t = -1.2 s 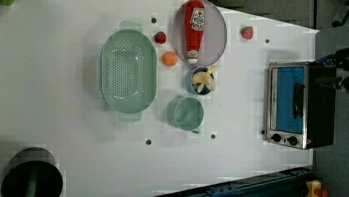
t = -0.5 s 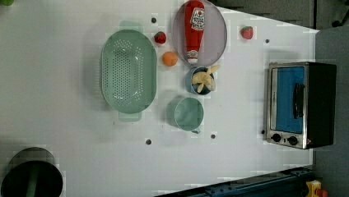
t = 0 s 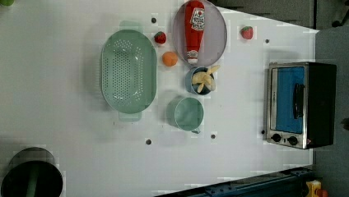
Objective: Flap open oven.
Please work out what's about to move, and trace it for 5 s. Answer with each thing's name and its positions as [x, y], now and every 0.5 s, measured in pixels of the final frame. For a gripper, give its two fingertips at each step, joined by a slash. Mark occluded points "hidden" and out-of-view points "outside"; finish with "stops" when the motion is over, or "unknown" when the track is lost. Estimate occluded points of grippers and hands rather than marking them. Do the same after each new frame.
blue toaster oven door: [288, 100] [288, 100] [288, 100] [288, 100] [288, 100] [288, 100] [288, 100] [287, 100] [285, 100] [276, 99] [263, 99]
robot gripper: [342, 125]/[341, 127] [330, 122]/[328, 124] [325, 114]/[323, 116] [320, 107]/[319, 110] [312, 104]/[311, 106] [305, 101]/[303, 103] [301, 101]/[298, 103] [296, 100]/[293, 102] [289, 98]/[287, 101] [266, 96]/[270, 99] [244, 99]/[250, 100]

